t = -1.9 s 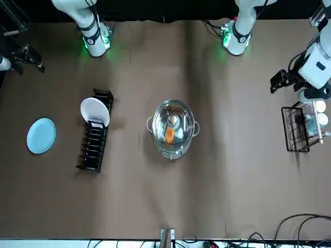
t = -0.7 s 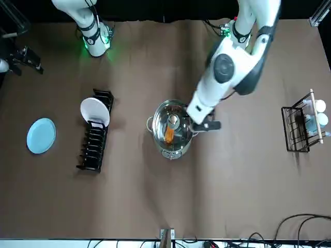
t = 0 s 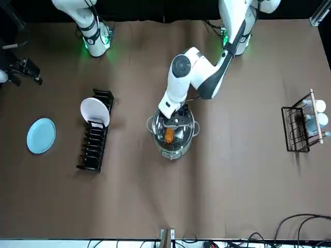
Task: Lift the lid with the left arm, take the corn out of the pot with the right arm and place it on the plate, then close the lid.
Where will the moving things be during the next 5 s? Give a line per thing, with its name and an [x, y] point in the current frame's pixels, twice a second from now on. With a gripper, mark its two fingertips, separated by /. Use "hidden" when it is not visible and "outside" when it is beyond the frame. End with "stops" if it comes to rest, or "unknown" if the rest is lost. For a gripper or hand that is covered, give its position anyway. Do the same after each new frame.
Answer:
glass pot lid: [173, 125] [173, 125] [173, 125] [173, 125] [174, 126] [182, 134] [225, 147] [246, 137] [259, 130] [258, 130] [256, 132]
left gripper: [19, 85]/[41, 84] [18, 87]/[40, 86] [15, 89]/[37, 89] [18, 93]/[40, 93] [21, 94]/[42, 93] [26, 94]/[46, 93] [35, 96]/[56, 92] [79, 104]/[97, 101] [122, 116]/[139, 113] [155, 129]/[171, 125] [163, 131]/[179, 128]
right gripper: [167, 118]/[179, 123] [167, 120]/[179, 123] [168, 120]/[178, 123] [169, 120]/[177, 122] [170, 121]/[178, 124] [179, 129]/[186, 133] [221, 141]/[226, 146] [243, 131]/[247, 137] [257, 125]/[260, 132] [256, 125]/[259, 132] [254, 127]/[257, 134]

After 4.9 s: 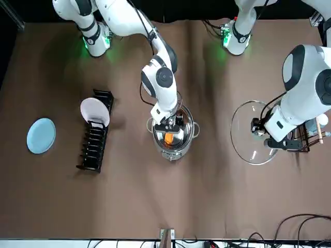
glass pot lid: [256, 132] [255, 132] [255, 132] [255, 132] [246, 129] [237, 127] [218, 127] [199, 128] [180, 128] [177, 128] [174, 128]
orange corn cob: [170, 130] [170, 130] [170, 130] [172, 130] [164, 128] [155, 127] [119, 127] [81, 127] [43, 127] [43, 129] [42, 132]
left gripper: [163, 131]/[179, 128] [163, 133]/[178, 130] [165, 133]/[177, 131] [168, 131]/[176, 130] [159, 129]/[168, 128] [151, 128]/[160, 126] [117, 128]/[125, 125] [81, 128]/[87, 125] [46, 128]/[50, 125] [45, 131]/[49, 127] [44, 134]/[48, 130]
right gripper: [254, 127]/[257, 134] [254, 127]/[257, 133] [254, 127]/[257, 134] [253, 127]/[256, 134] [244, 124]/[247, 130] [234, 121]/[238, 127] [215, 122]/[220, 127] [196, 122]/[202, 126] [176, 123]/[184, 126] [173, 123]/[181, 126] [171, 123]/[178, 125]

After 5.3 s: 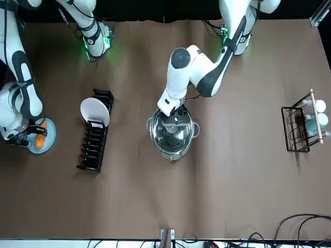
left gripper: [43, 135]/[47, 132] [41, 137]/[47, 133] [38, 138]/[46, 134] [33, 131]/[44, 126] [28, 117]/[44, 113] [25, 104]/[45, 100] [25, 98]/[47, 95] [27, 99]/[49, 96] [24, 95]/[47, 93] [23, 93]/[46, 90] [22, 84]/[44, 81]
right gripper: [169, 122]/[176, 125] [169, 122]/[176, 124] [169, 121]/[177, 124] [169, 121]/[177, 123] [168, 120]/[178, 123] [167, 120]/[179, 123] [175, 116]/[187, 122] [211, 109]/[217, 117] [252, 90]/[254, 99] [268, 90]/[269, 99] [275, 84]/[275, 93]

